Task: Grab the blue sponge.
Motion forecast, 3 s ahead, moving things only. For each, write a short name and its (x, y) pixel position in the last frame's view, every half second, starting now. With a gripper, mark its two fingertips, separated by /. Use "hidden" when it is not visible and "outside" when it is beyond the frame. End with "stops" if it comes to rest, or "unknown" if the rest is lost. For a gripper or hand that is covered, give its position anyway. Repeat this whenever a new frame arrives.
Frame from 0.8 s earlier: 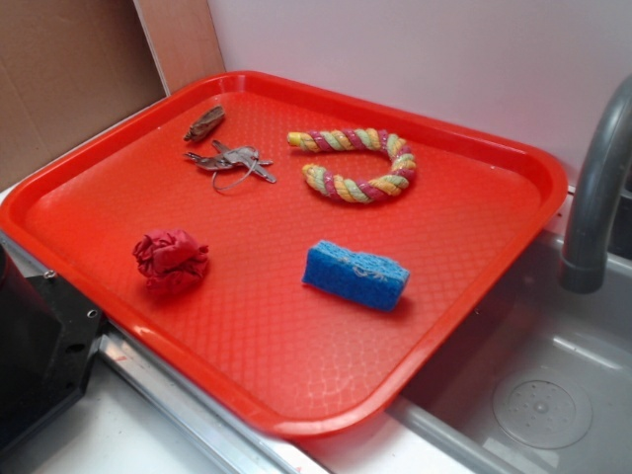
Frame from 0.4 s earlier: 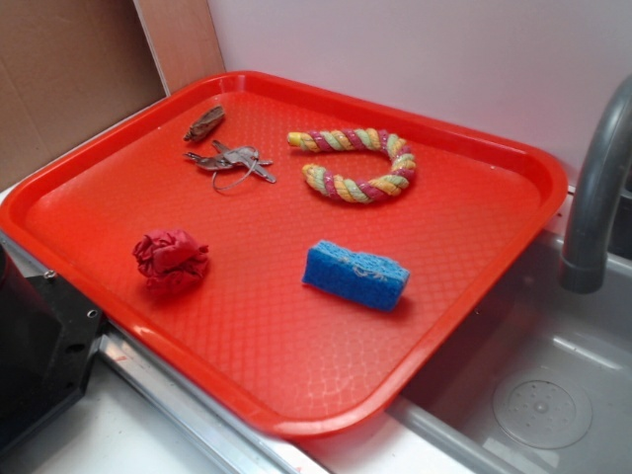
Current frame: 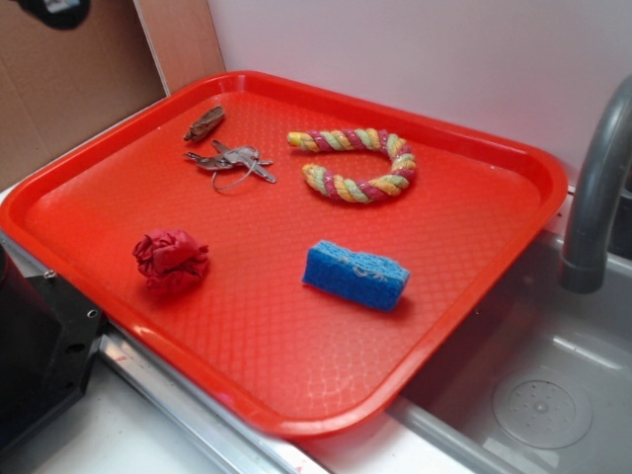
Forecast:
blue sponge: (355, 276) (355, 276) (355, 276) (355, 276) (355, 276) (343, 257) (335, 246)
robot's right gripper: outside/(74, 15) (164, 43)/(150, 80) (249, 91)/(225, 137) (326, 166)/(287, 212) (357, 251)/(314, 301) (359, 265)/(333, 298) (302, 178)/(295, 203)

